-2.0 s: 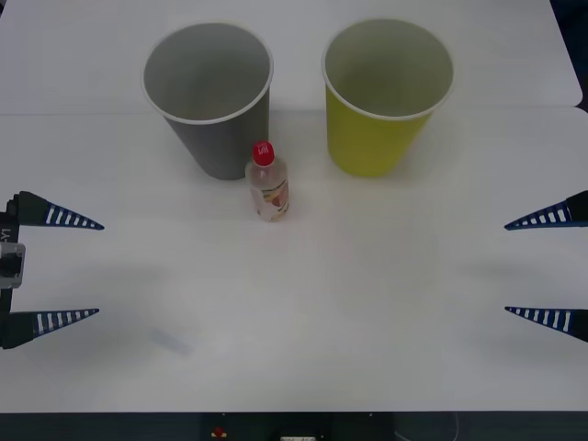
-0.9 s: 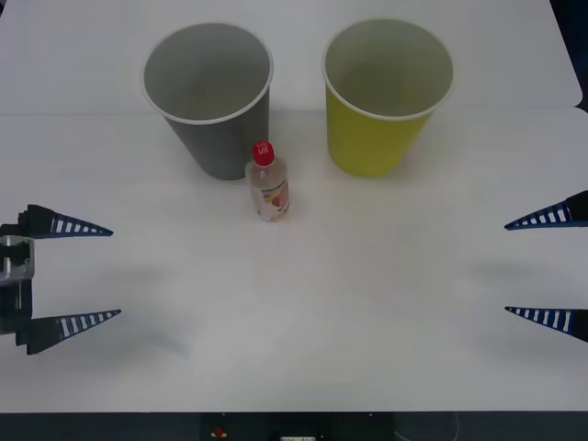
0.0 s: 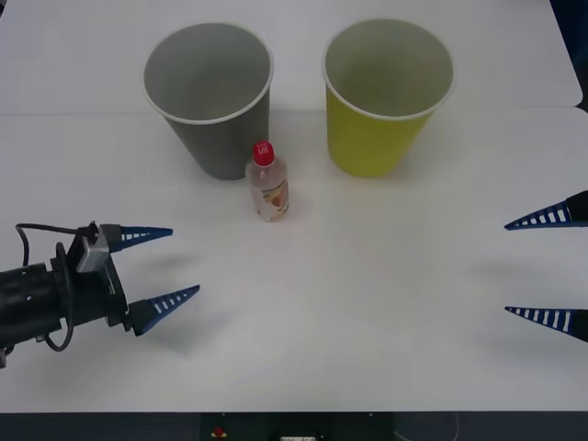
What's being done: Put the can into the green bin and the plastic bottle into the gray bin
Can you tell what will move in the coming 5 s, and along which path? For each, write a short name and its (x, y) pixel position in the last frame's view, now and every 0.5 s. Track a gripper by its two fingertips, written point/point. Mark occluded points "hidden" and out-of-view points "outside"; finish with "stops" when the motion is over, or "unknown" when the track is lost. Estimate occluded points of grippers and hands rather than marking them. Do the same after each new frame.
plastic bottle with red cap: (268, 185) (268, 185) (268, 185) (268, 185) (268, 185) (268, 185) (268, 183) (263, 198) (243, 207) (217, 210) (175, 188)
robot's left gripper: (198, 284)/(174, 232) (236, 256)/(203, 214) (257, 230)/(219, 197) (274, 214)/(236, 184) (293, 200)/(254, 171) (297, 196)/(258, 168) (286, 188)/(275, 180) (285, 201)/(277, 194) (269, 235)/(261, 226) (241, 229)/(233, 220) (196, 210)/(187, 201)

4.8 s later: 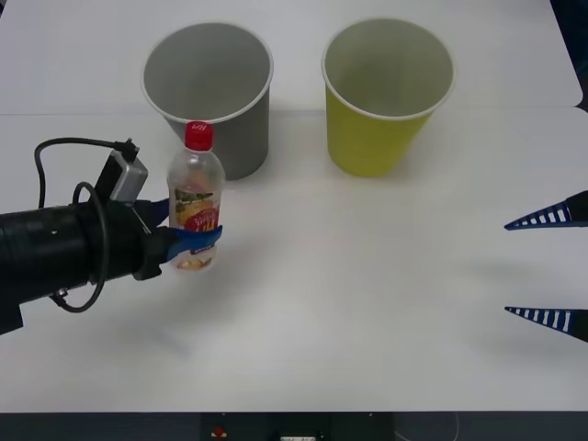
plastic bottle with red cap: (196, 200) (144, 170) (101, 98) (128, 37) (170, 13) (181, 16) (207, 113) (213, 125) stops
robot's left gripper: (215, 218)/(207, 209) (171, 201)/(162, 192) (128, 132)/(119, 124) (146, 68)/(137, 61) (191, 40)/(182, 35) (202, 38)/(192, 33) (221, 54)/(182, 31) (209, 61)/(173, 35) (187, 93)/(155, 57) (168, 153)/(133, 109) (160, 226)/(125, 167)

